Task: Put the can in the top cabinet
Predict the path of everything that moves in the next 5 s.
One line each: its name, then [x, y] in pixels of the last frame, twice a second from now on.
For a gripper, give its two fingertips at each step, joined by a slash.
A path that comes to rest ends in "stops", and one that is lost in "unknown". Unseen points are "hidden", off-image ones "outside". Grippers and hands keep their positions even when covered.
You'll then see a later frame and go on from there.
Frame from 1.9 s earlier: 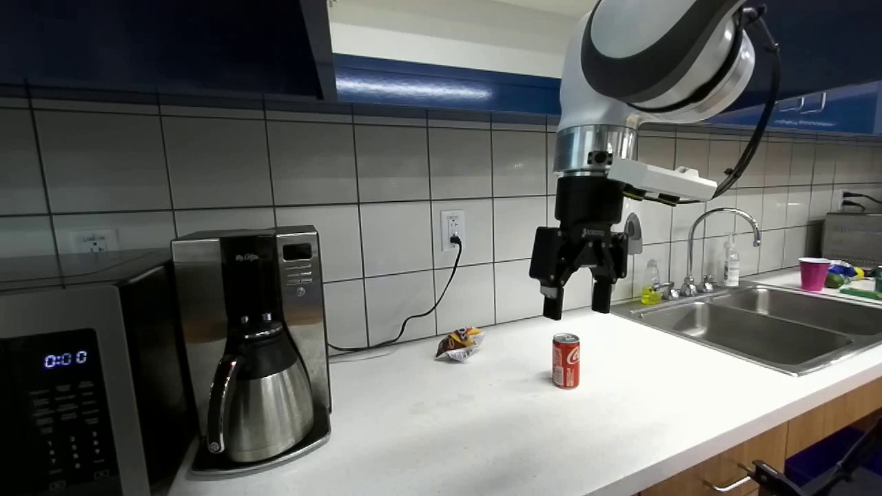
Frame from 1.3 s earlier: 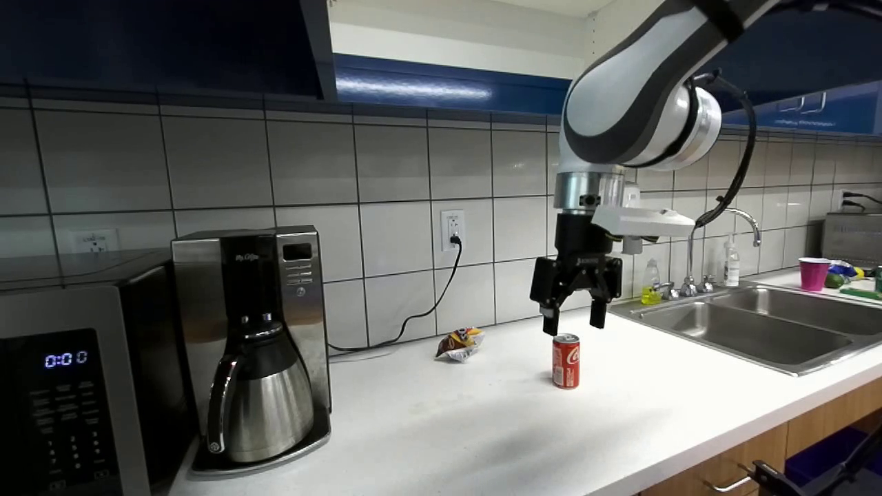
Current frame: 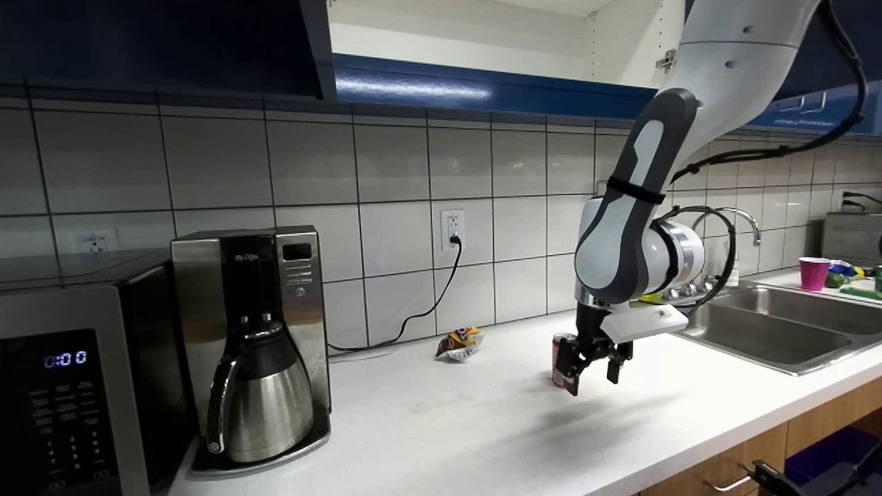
red soda can: [566, 361] [566, 361] [566, 361] [566, 361] [566, 361] [566, 361] [566, 361] [566, 361] [564, 361] [555, 359] [543, 355]
gripper: [609, 380]/[574, 393] [607, 368]/[573, 380] [596, 357]/[562, 368] [587, 356]/[552, 367] [586, 354]/[552, 366] [588, 352]/[554, 363] [589, 351]/[554, 361] [587, 350]/[552, 361] [578, 354]/[555, 362] [571, 355]/[548, 362] [556, 348]/[534, 356]

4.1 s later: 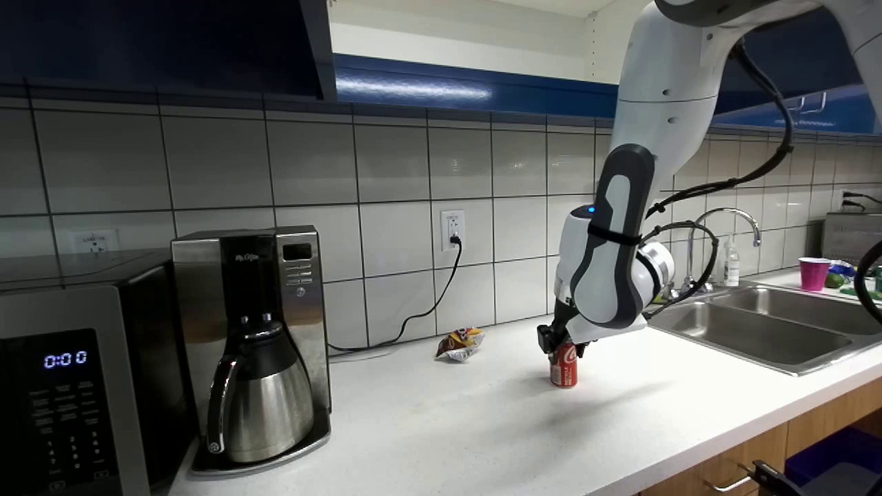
red soda can: [564, 361] [552, 358] [540, 351] [539, 327] [533, 294] [535, 248] [537, 201] [536, 141] [535, 79] [523, 45] [513, 27]
gripper: [576, 354]/[554, 361] [568, 355]/[545, 363] [554, 343]/[530, 351] [552, 319]/[528, 327] [549, 284]/[521, 292] [547, 254]/[516, 261] [555, 195]/[524, 202] [554, 135]/[523, 138] [554, 74]/[522, 75] [541, 42]/[509, 41] [530, 24]/[498, 21]

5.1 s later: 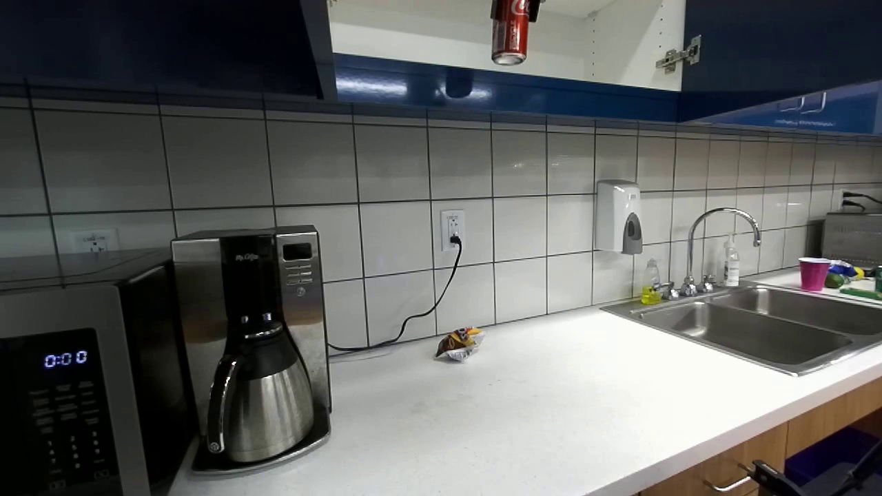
red soda can: [511, 25] [506, 14] [503, 23] [499, 33] [500, 42] [503, 42] [505, 45] stops
gripper: [529, 21]/[498, 19] [525, 9]/[494, 7] [520, 9]/[491, 8] [514, 26]/[486, 25] [515, 41]/[488, 41] [520, 40]/[492, 40] [522, 41]/[495, 42] [521, 48]/[495, 49] [527, 46]/[488, 47] [524, 41]/[483, 40] [522, 22]/[479, 19]

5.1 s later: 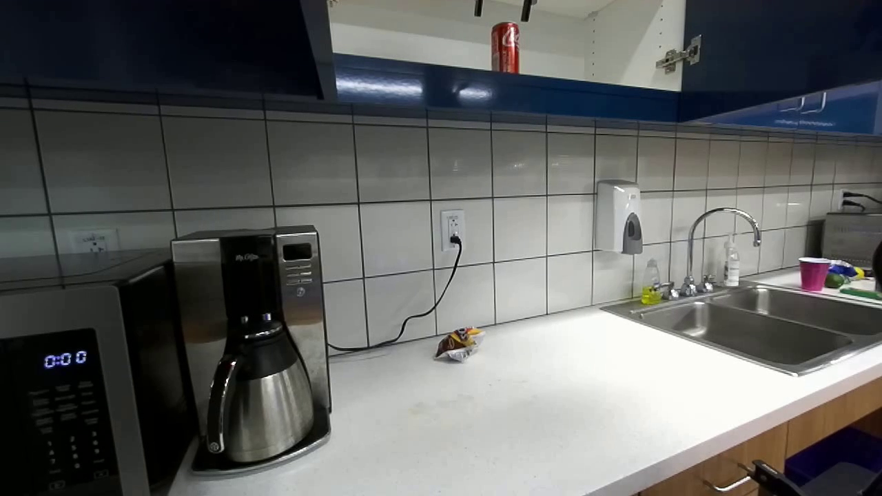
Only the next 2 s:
gripper: [523, 20]/[480, 16] [535, 7]/[489, 2] [538, 31]/[490, 28] [541, 118]/[493, 119] [573, 230]/[526, 240]

